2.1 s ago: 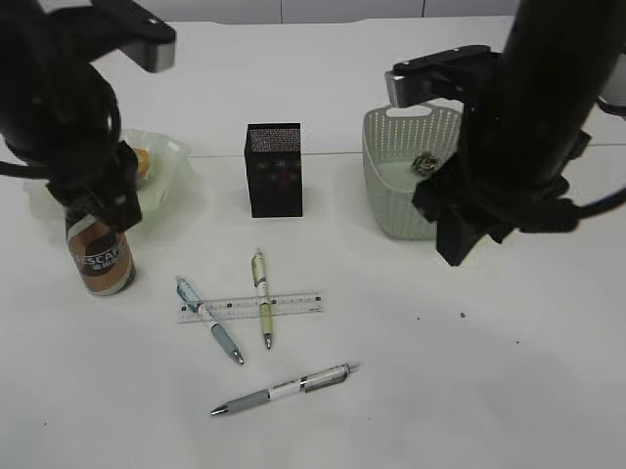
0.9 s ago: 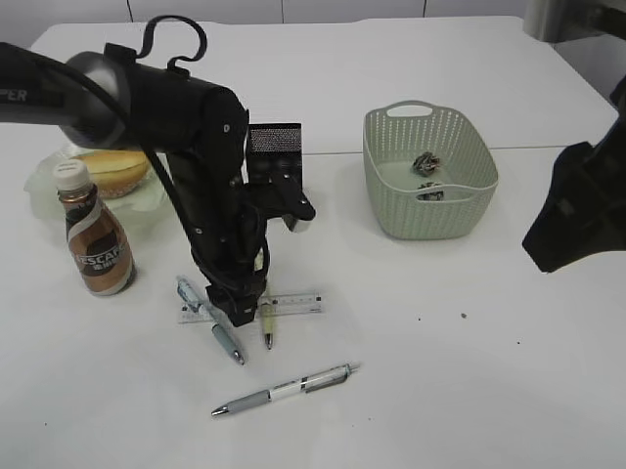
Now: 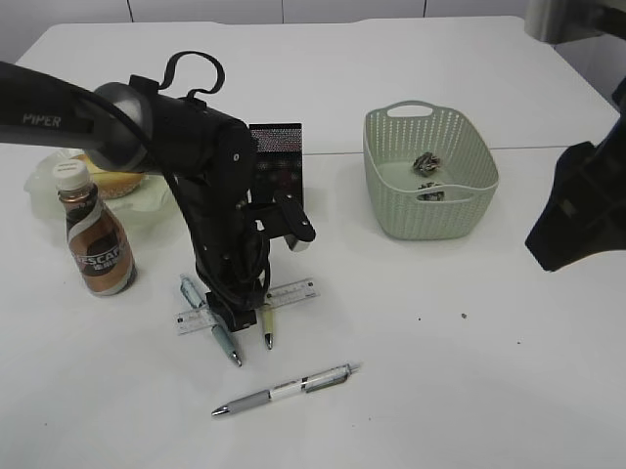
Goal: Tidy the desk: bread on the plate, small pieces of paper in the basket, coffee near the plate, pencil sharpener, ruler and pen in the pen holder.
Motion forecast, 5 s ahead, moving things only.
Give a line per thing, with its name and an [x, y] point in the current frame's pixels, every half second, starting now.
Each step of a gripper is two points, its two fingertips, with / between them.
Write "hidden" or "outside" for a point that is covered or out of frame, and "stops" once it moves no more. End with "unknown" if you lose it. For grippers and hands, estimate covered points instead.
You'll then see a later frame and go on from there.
clear plastic ruler: [247, 306] [254, 299] [270, 275] [265, 258] [264, 218] [255, 157] [226, 87] [183, 121] [232, 42] [261, 40] [265, 62]
robot's left gripper: [233, 304]/[240, 326] [239, 302]/[246, 319] [253, 279]/[266, 292] [251, 270]/[267, 282] [249, 229]/[268, 240] [252, 179]/[274, 186] [210, 110]/[237, 114] [173, 145]/[199, 150] [228, 39]/[252, 42] [261, 40]/[282, 42] [271, 71]/[289, 73]
robot's right gripper: [543, 256]/[586, 232] [545, 255]/[588, 232] [561, 247]/[603, 221] [577, 238]/[618, 210] [589, 230]/outside [590, 230]/outside [598, 226]/outside [598, 226]/outside [598, 226]/outside [605, 223]/outside [618, 217]/outside

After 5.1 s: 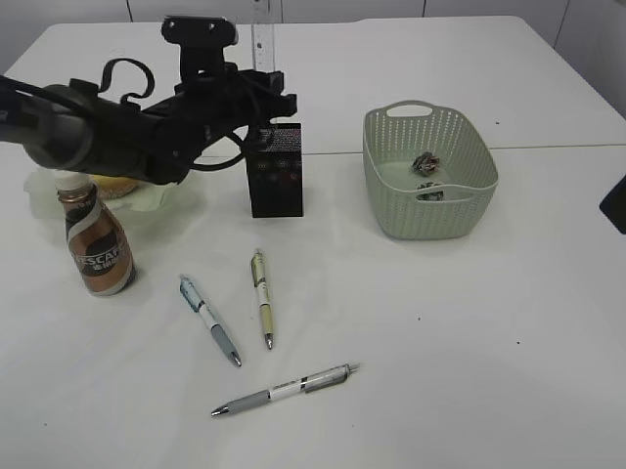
clear plastic ruler: [264, 66] [266, 84] [267, 87] [274, 101] [277, 130] [280, 153] [280, 153] [280, 153] [280, 153] hidden [280, 153]
robot's left gripper: [269, 78]/[287, 80] [269, 96]/[287, 98] [271, 101]/[289, 102] [275, 108]/[294, 110] [274, 116]/[295, 119] [270, 120]/[297, 123] [245, 86]/[275, 91] [237, 163]/[266, 184] [240, 277]/[258, 306] [284, 367]/[299, 403] [292, 374]/[305, 408]
robot's right gripper: [621, 216]/outside [623, 214]/outside [623, 214]/outside [624, 215]/outside [624, 215]/outside [624, 215]/outside [624, 215]/outside [604, 225]/outside [597, 228]/outside stops

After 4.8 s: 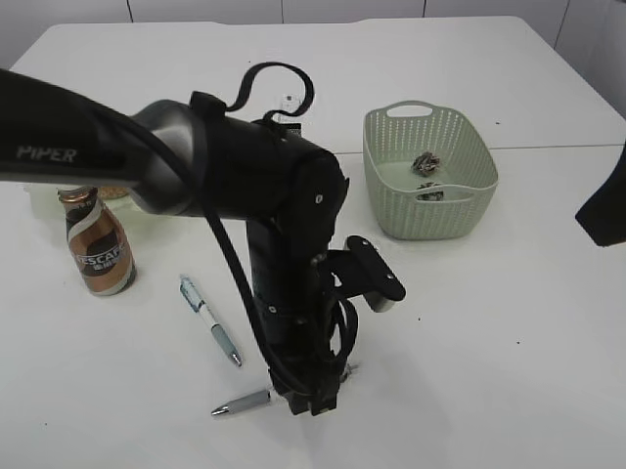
grey and white pen: [285, 390] [285, 390] [285, 390] [285, 390] [286, 392] [289, 395] [302, 323] [315, 248] [309, 123] [268, 31] [292, 78]
robot's left gripper: [291, 371]/[304, 406] [293, 366]/[306, 400] [292, 373]/[304, 407] [291, 377]/[302, 410] [292, 383]/[301, 409] [298, 394]/[301, 400] [330, 358]/[334, 363] [334, 285]/[339, 289] [316, 139]/[322, 141] [268, 16]/[273, 17] [297, 74]/[302, 74]

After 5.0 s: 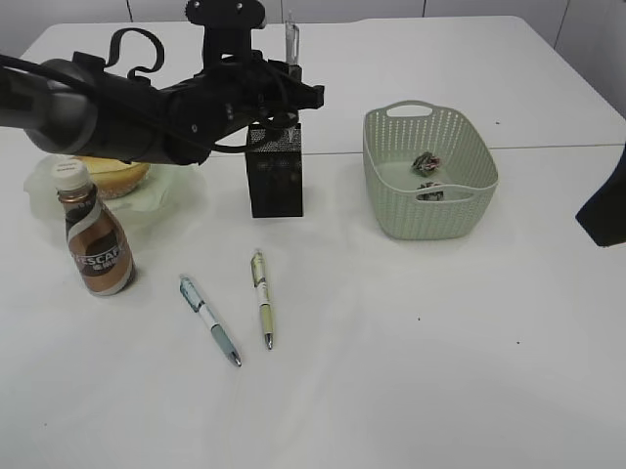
grey and white pen: [292, 78] [276, 90] [269, 112] [268, 141] [268, 161] stops
robot's left gripper: [297, 74]/[302, 74] [273, 84]/[278, 85] [274, 97]/[281, 98] [266, 91]/[287, 93] [250, 64]/[274, 64] [234, 136]/[254, 137] [175, 211]/[200, 209] [160, 276]/[186, 271] [183, 265]/[207, 258] [199, 304]/[221, 297] [191, 297]/[213, 290]
robot's right gripper: [598, 228]/outside [598, 228]/outside [598, 228]/outside [599, 227]/outside [598, 228]/outside [598, 228]/outside [597, 228]/outside [581, 235]/[620, 205] [562, 242]/[601, 215] [557, 243]/[596, 217] [557, 243]/[596, 217]

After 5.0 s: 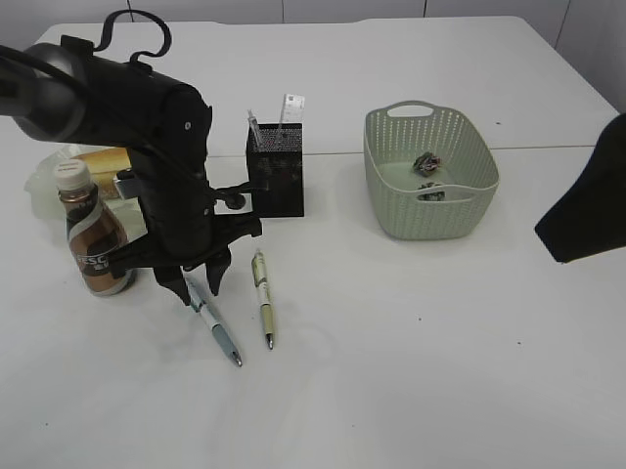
robot's left gripper: [192, 296]/[214, 289] [188, 304]/[210, 297] [193, 312]/[215, 305] [198, 308]/[219, 300] [197, 308]/[219, 300] [198, 318]/[220, 310] [201, 321]/[222, 312] [202, 322]/[223, 314] [201, 324]/[222, 318] [209, 322]/[215, 320] [196, 333]/[202, 334]

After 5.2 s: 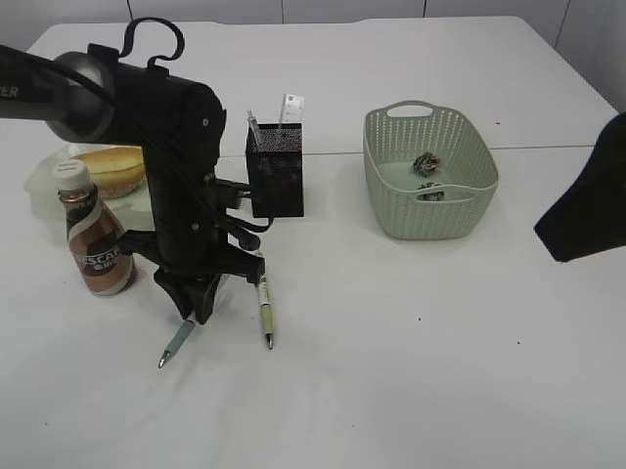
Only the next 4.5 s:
blue and white pen: [197, 315] [218, 315] [214, 302] [212, 226] [234, 109] [272, 72] [283, 91] [287, 133] [290, 155] [291, 158]
robot's left gripper: [195, 319]/[201, 320] [216, 314]/[222, 316] [223, 299]/[229, 301] [205, 265]/[210, 267] [229, 101]/[234, 102] [284, 81]/[288, 81] [289, 89]/[294, 89] [287, 109]/[296, 109] [278, 110]/[296, 111] [222, 72]/[245, 73]
robot's right gripper: [556, 243]/[595, 217] [555, 242]/[596, 218] [551, 240]/[595, 221] [550, 240]/[596, 223] [550, 239]/[596, 223] [550, 239]/[596, 223] [565, 235]/[611, 216] [559, 226]/[606, 209] [560, 223]/[610, 208] [500, 196]/[549, 187]

